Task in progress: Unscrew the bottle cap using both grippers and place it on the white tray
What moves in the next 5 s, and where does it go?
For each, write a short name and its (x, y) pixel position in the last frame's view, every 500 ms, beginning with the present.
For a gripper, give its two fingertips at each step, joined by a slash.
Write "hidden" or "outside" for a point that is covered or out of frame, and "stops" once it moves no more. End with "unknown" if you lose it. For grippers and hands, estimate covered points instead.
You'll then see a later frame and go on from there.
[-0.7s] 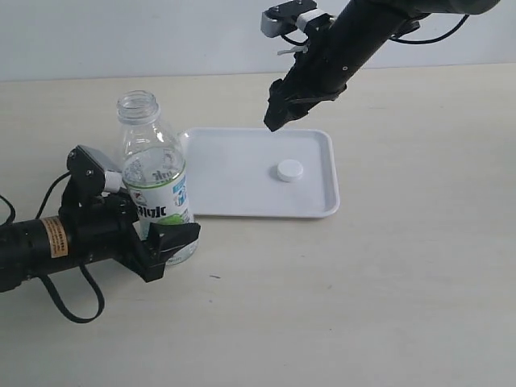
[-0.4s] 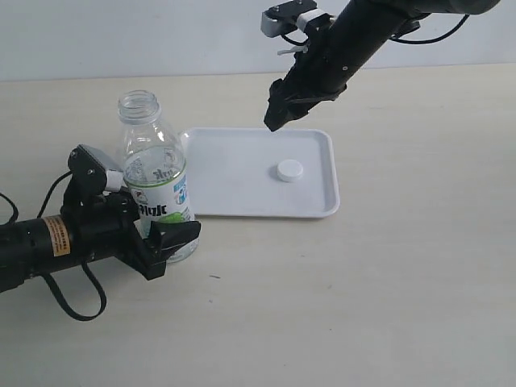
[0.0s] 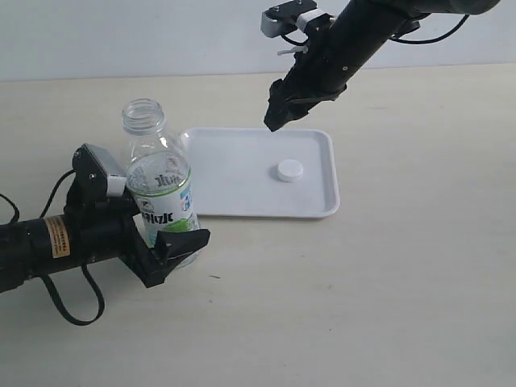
robot's left gripper: (178, 196)/(209, 235) (169, 194)/(203, 238) (144, 196)/(184, 243) (110, 199)/(144, 233) (71, 180)/(72, 181) (27, 158)/(28, 158) outside outside outside outside outside
robot's right gripper: (270, 127)/(299, 109) (270, 126)/(299, 108) (266, 82)/(292, 71) (280, 67)/(280, 67) (326, 50)/(326, 50) (448, 22)/(448, 21) outside stops

